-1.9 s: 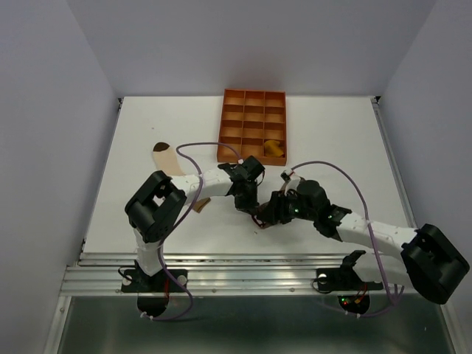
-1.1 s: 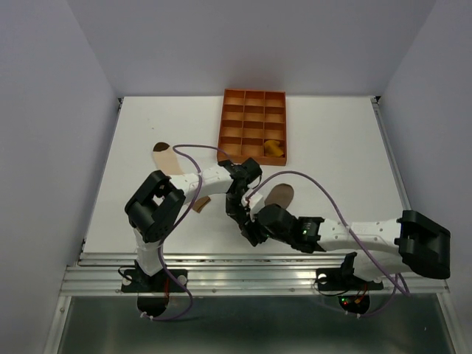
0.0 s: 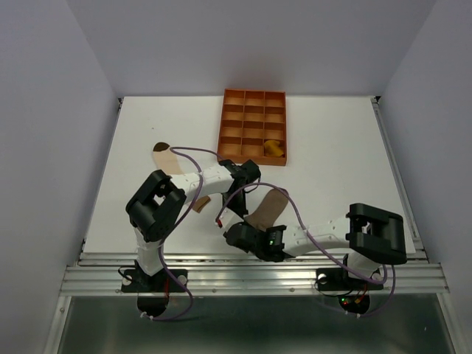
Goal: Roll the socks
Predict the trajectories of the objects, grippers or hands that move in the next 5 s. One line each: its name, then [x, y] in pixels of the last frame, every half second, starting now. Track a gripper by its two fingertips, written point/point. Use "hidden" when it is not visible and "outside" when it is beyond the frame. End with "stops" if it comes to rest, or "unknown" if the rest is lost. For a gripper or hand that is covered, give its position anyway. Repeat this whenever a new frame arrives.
brown sock: [263, 213] [264, 212] [271, 211] [274, 210] [276, 210] [276, 210] [273, 211] [267, 212] [263, 213] stops
robot's left gripper: [237, 227]/[237, 227] [232, 216]/[241, 215] [236, 206]/[247, 203] [247, 214]/[258, 213] [248, 217]/[258, 216] [254, 216]/[258, 215] [256, 213]/[256, 213] [245, 217]/[245, 217] [239, 226]/[239, 226] stops
robot's right gripper: [238, 235]/[241, 231] [241, 233]/[241, 233] [253, 227]/[253, 227] [259, 223]/[259, 223] [261, 223]/[261, 223] [261, 222]/[261, 222] [257, 216]/[265, 216] [247, 230]/[258, 221] [239, 234]/[250, 220] [233, 240]/[243, 226] [239, 244]/[248, 231]

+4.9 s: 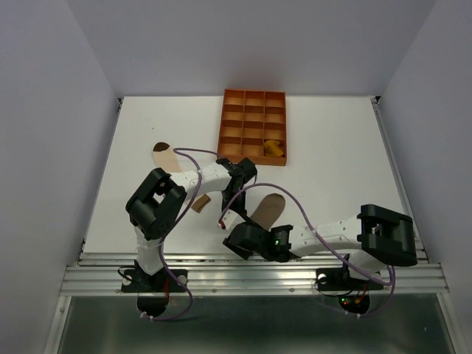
brown sock: [261, 216] [261, 216] [261, 216] [261, 216] [263, 216] [268, 215] [274, 213] stops
robot's left gripper: [238, 228]/[238, 228] [238, 228]/[238, 228] [238, 228]/[238, 228] [238, 228]/[238, 228] [238, 222]/[245, 222] [239, 204]/[247, 203] [248, 212]/[255, 212] [254, 215]/[262, 215] stops
robot's right gripper: [237, 244]/[246, 230] [238, 241]/[247, 229] [240, 241]/[248, 229] [244, 237]/[245, 236] [249, 235]/[251, 234] [257, 229]/[258, 229] [264, 229]/[265, 230] [266, 229]/[267, 230] [266, 229]/[267, 229] [263, 226]/[267, 229] [263, 221]/[273, 218]

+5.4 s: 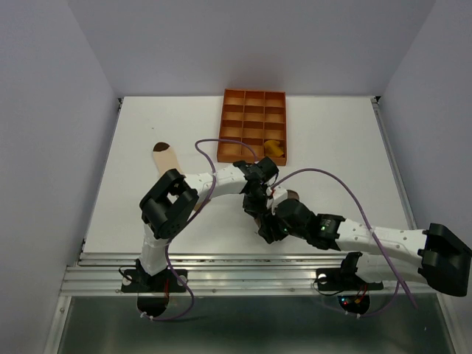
brown sock: [277, 212] [277, 212] [272, 213] [268, 214] [263, 215] [262, 212] [262, 210] [263, 209] [262, 207] [262, 202] [261, 201]
robot's left gripper: [257, 218]/[262, 218] [257, 218]/[262, 219] [257, 217]/[261, 218] [253, 216]/[261, 216] [239, 198]/[249, 197] [229, 201]/[238, 200] [235, 203]/[244, 202] [241, 210]/[251, 210] [244, 209]/[254, 209] [246, 207]/[252, 207] [247, 206]/[252, 205]
robot's right gripper: [258, 231]/[269, 224] [258, 233]/[269, 225] [258, 233]/[269, 226] [265, 228]/[265, 227] [254, 230]/[255, 229] [252, 226]/[253, 225] [253, 224]/[254, 224] [258, 222]/[259, 222] [257, 219]/[258, 219] [257, 213]/[261, 216] [248, 205]/[259, 200]

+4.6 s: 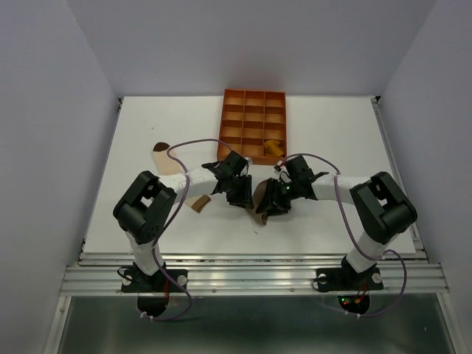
brown sock: [262, 201] [261, 201] [260, 200] [260, 200] [260, 200] [258, 203] [255, 210] [253, 211] [253, 206] [254, 200] [255, 198]
robot's left gripper: [247, 206]/[252, 206] [247, 205]/[252, 205] [248, 205]/[252, 206] [247, 205]/[252, 205] [246, 205]/[251, 205] [243, 204]/[251, 203] [236, 188]/[243, 187] [226, 186]/[233, 184] [221, 196]/[229, 195] [233, 196]/[240, 196] [239, 195]/[247, 194]
robot's right gripper: [257, 211]/[264, 214] [245, 210]/[255, 202] [247, 218]/[257, 208] [250, 220]/[259, 211] [253, 217]/[259, 212] [250, 220]/[255, 216] [247, 225]/[250, 223] [248, 222]/[251, 221] [248, 212]/[251, 212] [249, 207]/[252, 209] [251, 205]/[253, 207]

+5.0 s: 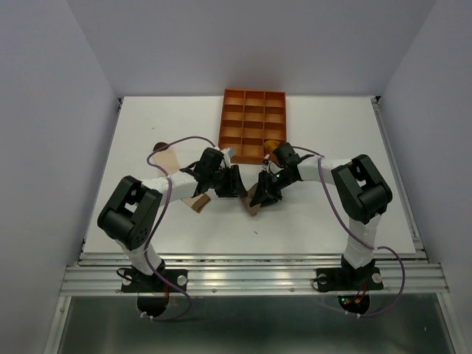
brown sock: [255, 198] [256, 197] [258, 194] [258, 194] [258, 194] [258, 194] [258, 194] [252, 200] [245, 206] [242, 207] [241, 203]
robot's left gripper: [239, 195]/[247, 194] [243, 196]/[249, 195] [247, 192]/[250, 191] [247, 192]/[249, 192] [247, 193]/[249, 193] [247, 193]/[250, 193] [247, 193]/[249, 193] [237, 196]/[255, 194] [226, 200]/[244, 196] [214, 196]/[233, 190] [213, 190]/[232, 185]
robot's right gripper: [251, 205]/[253, 207] [251, 205]/[254, 206] [251, 197]/[261, 199] [244, 202]/[257, 194] [242, 212]/[255, 201] [246, 211]/[259, 200] [256, 204]/[258, 202] [253, 211]/[253, 211] [245, 222]/[245, 222] [242, 222]/[242, 222] [243, 213]/[243, 213]

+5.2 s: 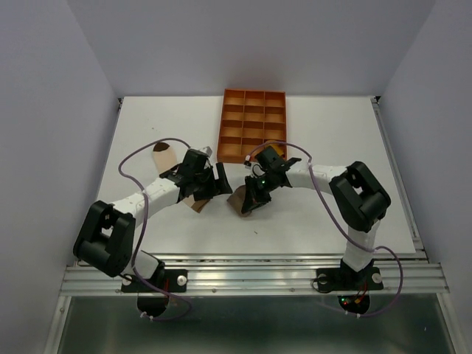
brown sock: [241, 201] [244, 198] [244, 197] [248, 193] [249, 196] [244, 203] [241, 208] [242, 209] [243, 209] [245, 208] [246, 206]
robot's left gripper: [213, 196]/[232, 191] [224, 200]/[240, 196] [230, 198]/[240, 195] [239, 191]/[241, 191] [241, 196]/[243, 196] [235, 205]/[237, 204] [235, 209]/[237, 209] [234, 210]/[237, 210] [234, 210]/[236, 210] [232, 209]/[240, 207] [230, 196]/[240, 194]
robot's right gripper: [243, 212]/[243, 212] [244, 207]/[244, 207] [244, 206]/[244, 206] [243, 199]/[249, 201] [248, 200]/[258, 196] [236, 216]/[245, 206] [233, 222]/[242, 211] [235, 221]/[243, 212] [237, 219]/[241, 213] [240, 215]/[240, 215] [247, 211]/[247, 211]

